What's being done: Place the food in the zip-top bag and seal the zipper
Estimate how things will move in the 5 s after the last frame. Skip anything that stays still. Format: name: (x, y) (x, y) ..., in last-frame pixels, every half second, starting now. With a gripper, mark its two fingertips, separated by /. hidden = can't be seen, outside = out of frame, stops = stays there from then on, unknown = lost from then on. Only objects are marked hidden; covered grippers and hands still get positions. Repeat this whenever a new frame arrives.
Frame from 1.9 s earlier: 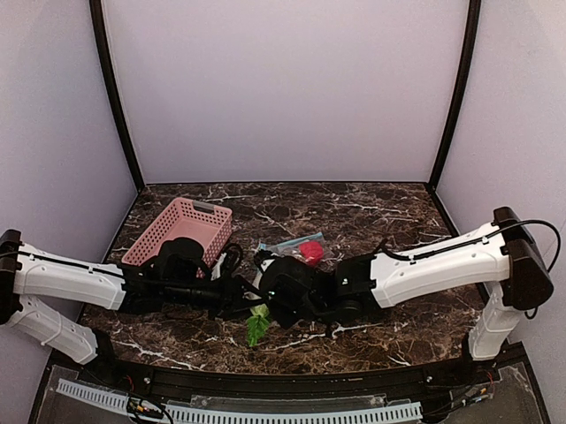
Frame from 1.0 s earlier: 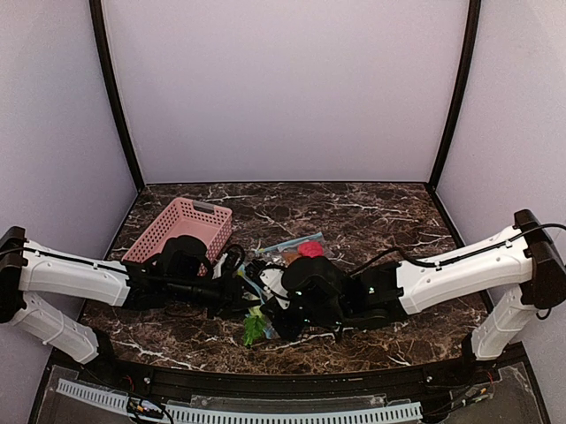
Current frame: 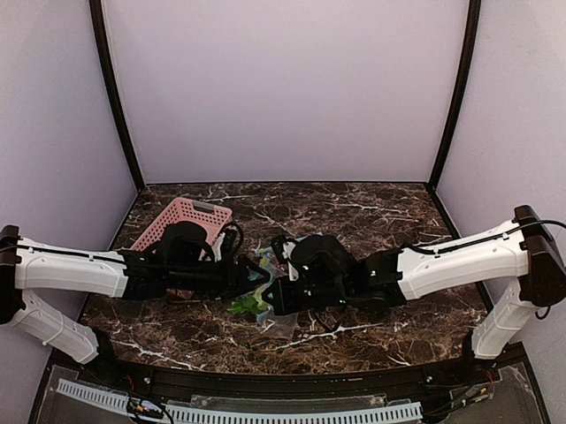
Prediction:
white radish with green leaves: (261, 296) (263, 297) (262, 298) (261, 303) (260, 305) (264, 303) (266, 301) (266, 307) (263, 308) (259, 308) (258, 307)
clear zip-top bag with blue zipper: (274, 296) (268, 291) (268, 291) (266, 294) (267, 295) (270, 298) (271, 299) (268, 297) (264, 297) stops
left gripper: (270, 276)/(269, 279) (254, 283)/(253, 286) (244, 295)/(243, 298) (249, 296)/(248, 299) (251, 297)/(250, 300) (253, 295)/(252, 297) (254, 293)/(253, 296) (253, 293)/(252, 295) (252, 291)/(251, 294) (249, 287)/(248, 291) (240, 280)/(240, 284)
right gripper: (263, 294)/(264, 299) (266, 295)/(267, 299) (266, 295)/(267, 299) (265, 296)/(266, 300) (259, 299)/(261, 305) (261, 299)/(265, 307) (263, 297)/(269, 309) (255, 295)/(262, 306) (242, 299)/(249, 311) (236, 292)/(246, 308) (248, 288)/(257, 301)

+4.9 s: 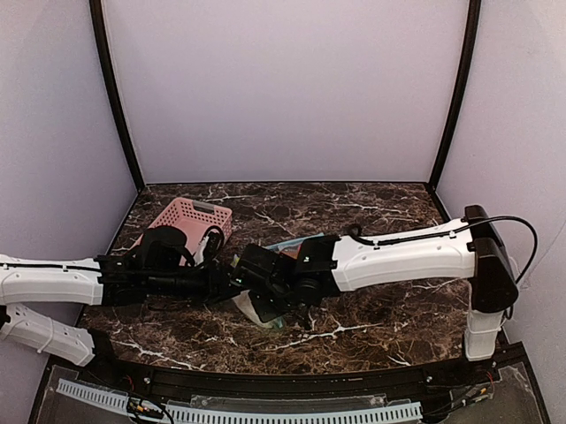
white radish with green leaves: (256, 308) (265, 304) (259, 309) (256, 317) (254, 321) (251, 321) (247, 329) (248, 326) (247, 323) (248, 318) (248, 317)
clear zip-top bag with blue zipper: (260, 296) (269, 290) (265, 293) (263, 299) (262, 303) (259, 306) (255, 317) (256, 316) (254, 313) (254, 307) (254, 306)
left gripper: (245, 284)/(244, 287) (227, 270)/(226, 274) (221, 267)/(220, 271) (225, 267)/(224, 271) (230, 268)/(229, 272) (236, 271)/(235, 275) (238, 284)/(237, 287) (241, 286)/(240, 289) (242, 283)/(241, 286) (242, 277)/(241, 280) (238, 273)/(237, 277)
right gripper: (239, 287)/(250, 302) (274, 289)/(277, 296) (286, 294)/(287, 299) (285, 301)/(286, 306) (280, 303)/(281, 307) (268, 295)/(269, 300) (249, 285)/(251, 289) (243, 280)/(245, 284) (243, 279)/(245, 283) (246, 278)/(247, 281) (251, 280)/(253, 283)

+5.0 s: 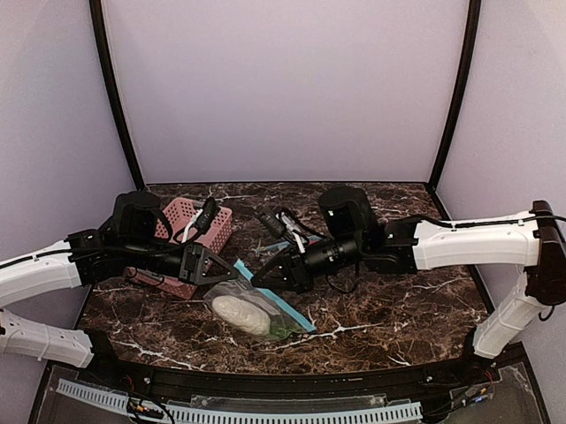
white radish with green leaves: (248, 317) (247, 315) (245, 314) (241, 313) (237, 310) (237, 308) (231, 311) stops
clear zip-top bag with blue zipper: (254, 306) (253, 302) (250, 300) (248, 298) (243, 294) (242, 293) (238, 296) stops
left gripper: (238, 273)/(237, 276) (233, 267)/(232, 270) (228, 263)/(227, 266) (222, 260)/(222, 263) (216, 257)/(215, 261) stops
right gripper: (251, 280)/(253, 284) (256, 282)/(257, 285) (259, 283)/(260, 287) (261, 284)/(262, 288) (262, 284)/(264, 288) (263, 283)/(265, 286) (259, 293)/(261, 296) (260, 301)/(262, 304) (269, 303)/(270, 307) (273, 312)/(275, 315) (279, 316)/(280, 320)

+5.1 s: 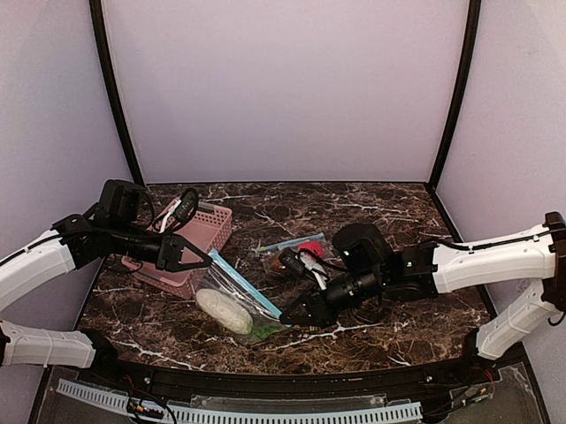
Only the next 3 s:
white radish with green leaves: (230, 314) (247, 328) (263, 328) (272, 324) (274, 320) stops
clear zip-top bag with blue zipper: (237, 299) (250, 314) (266, 314) (276, 313) stops
left gripper: (212, 260)/(211, 263) (226, 282)/(225, 285) (246, 282)/(244, 286) (235, 258)/(233, 262) (189, 226)/(188, 230) (141, 214)/(139, 225) (130, 213)/(126, 233)
right gripper: (279, 317)/(281, 321) (295, 327)/(297, 330) (310, 314)/(312, 319) (331, 289)/(333, 293) (367, 256)/(369, 260) (410, 236)/(413, 245) (422, 236)/(426, 252)

